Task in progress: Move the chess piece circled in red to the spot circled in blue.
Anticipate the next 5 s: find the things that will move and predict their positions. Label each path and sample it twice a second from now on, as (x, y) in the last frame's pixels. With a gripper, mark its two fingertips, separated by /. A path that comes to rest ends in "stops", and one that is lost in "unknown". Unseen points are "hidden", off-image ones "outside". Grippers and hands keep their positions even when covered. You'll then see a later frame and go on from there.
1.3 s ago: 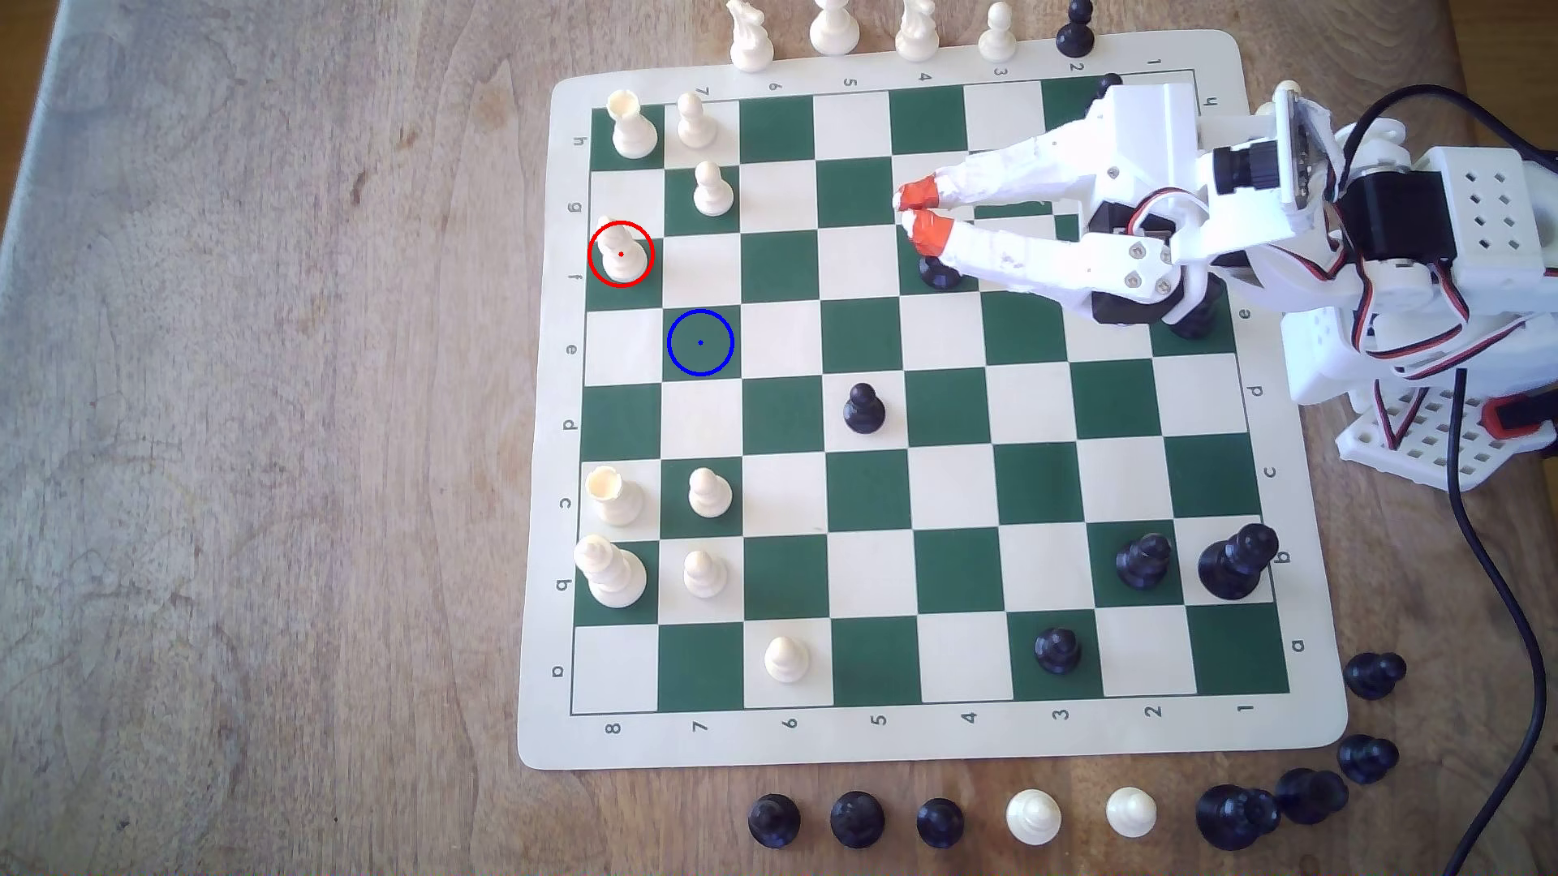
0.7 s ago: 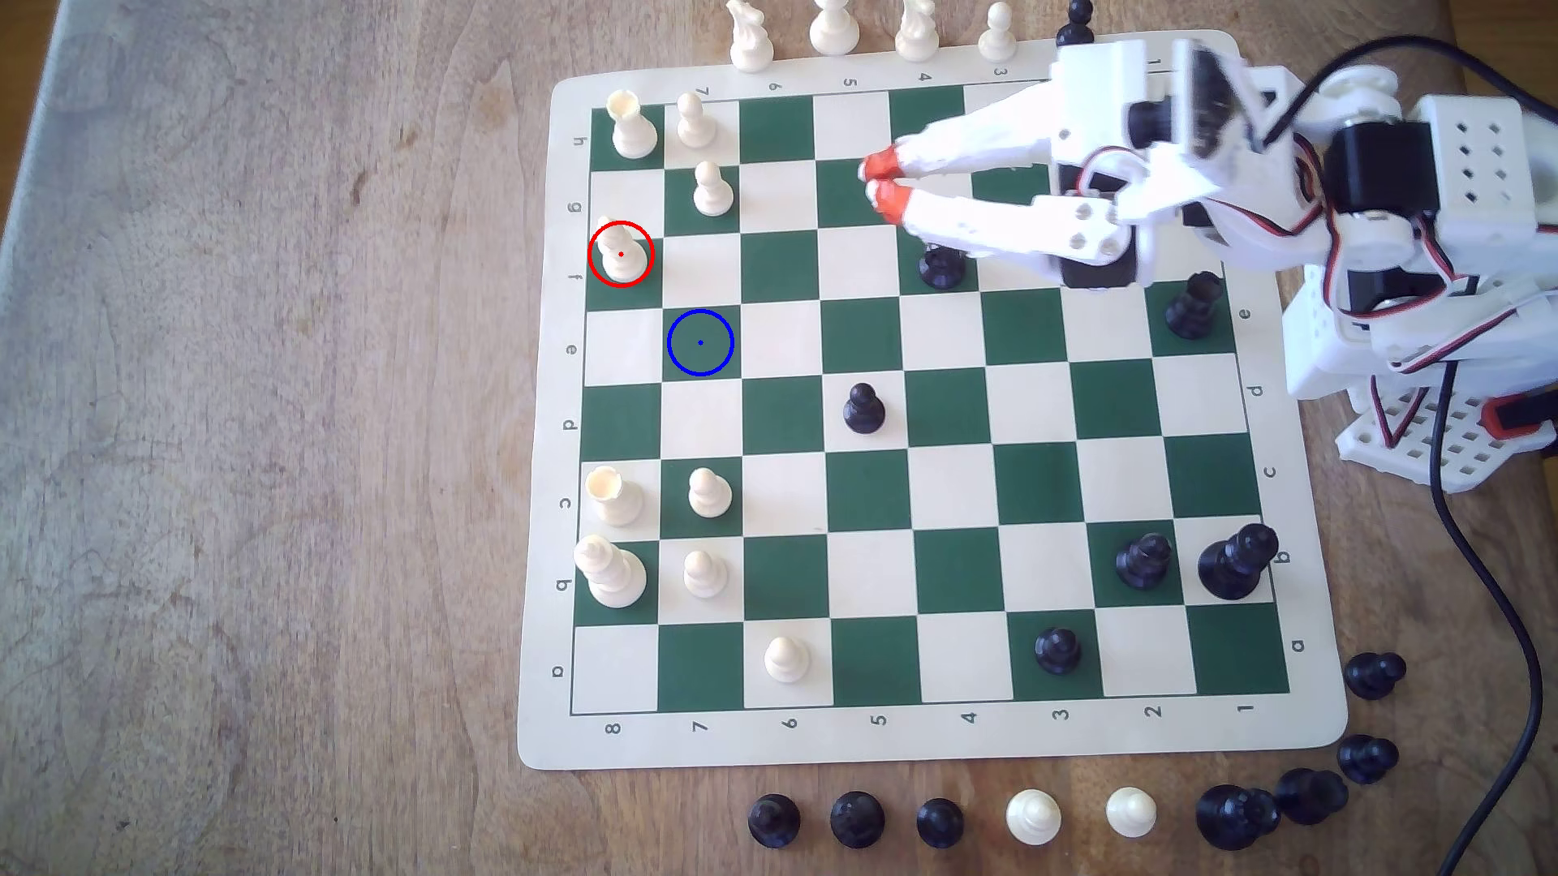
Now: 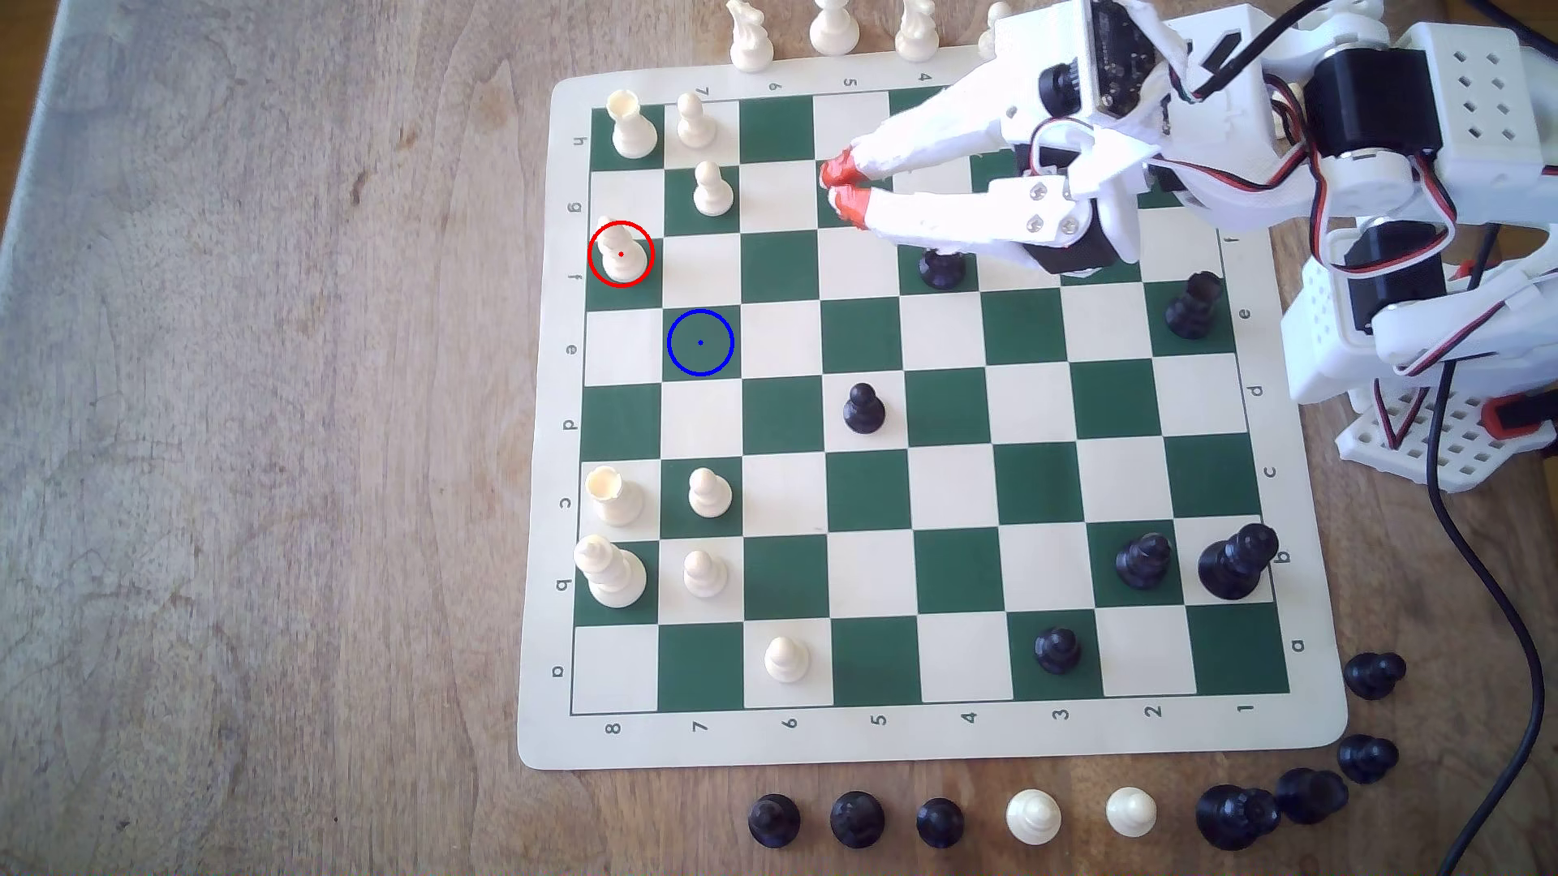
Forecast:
gripper: (825, 229)/(825, 228) (768, 276)/(766, 261) (656, 201)/(662, 171) (619, 191)/(625, 160) (601, 224)/(607, 188) (604, 231)/(613, 190) (606, 247)/(614, 208) (587, 244)/(596, 205) (595, 252)/(603, 219) (593, 250)/(595, 240) (592, 250)/(594, 240)

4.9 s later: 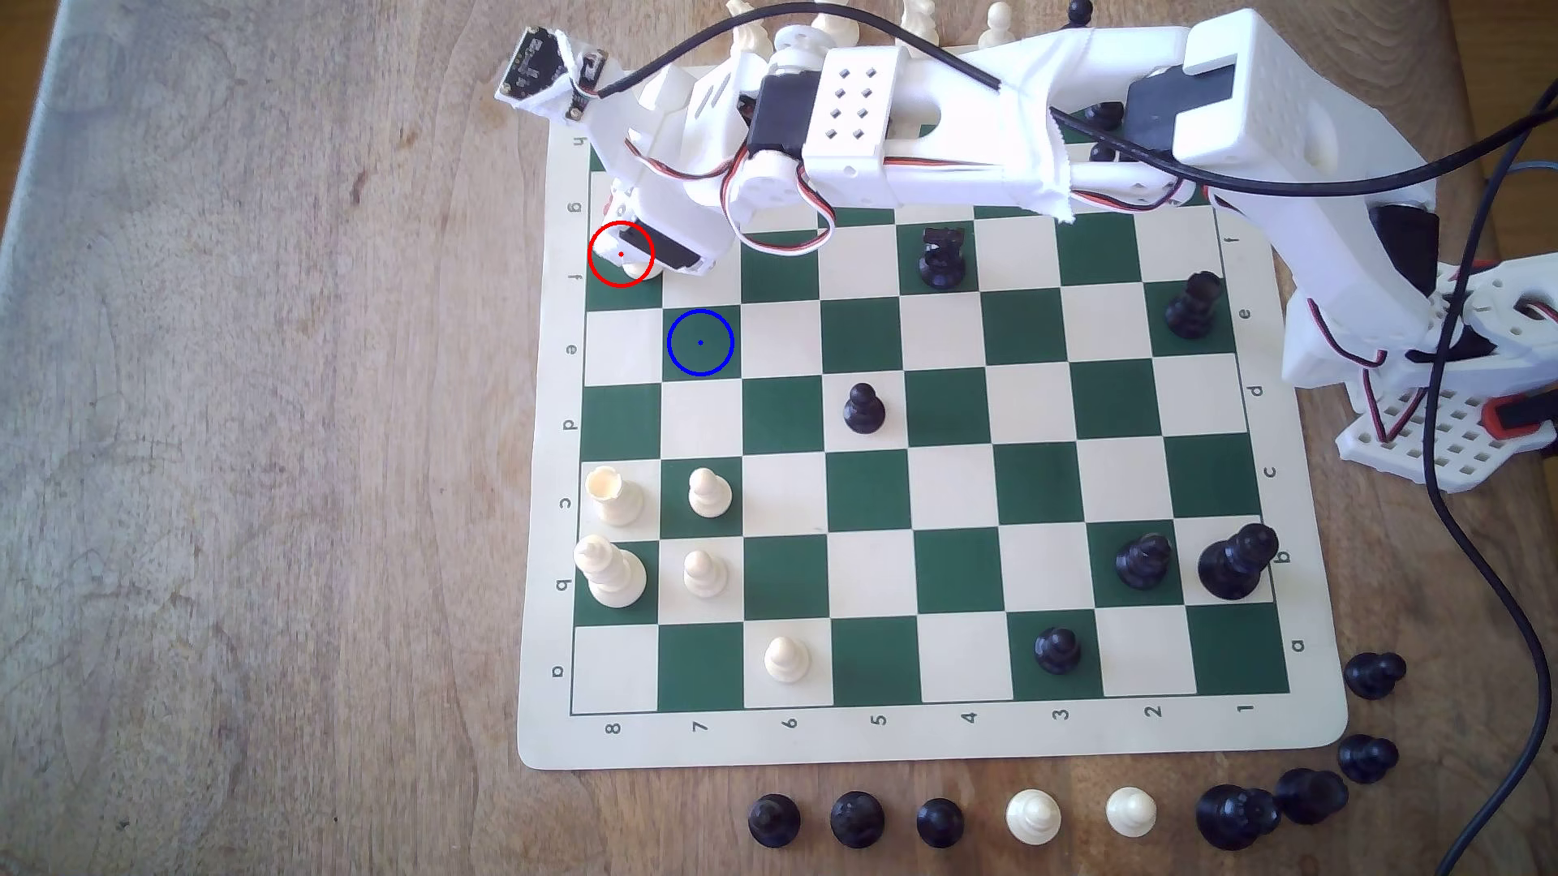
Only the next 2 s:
white chess bishop: (621, 251) (601, 236) (650, 299) (679, 324) (693, 336)
gripper: (593, 250)/(595, 240) (558, 233)/(561, 223) (606, 300)/(608, 289) (640, 327)/(641, 316) (657, 351)/(658, 340)

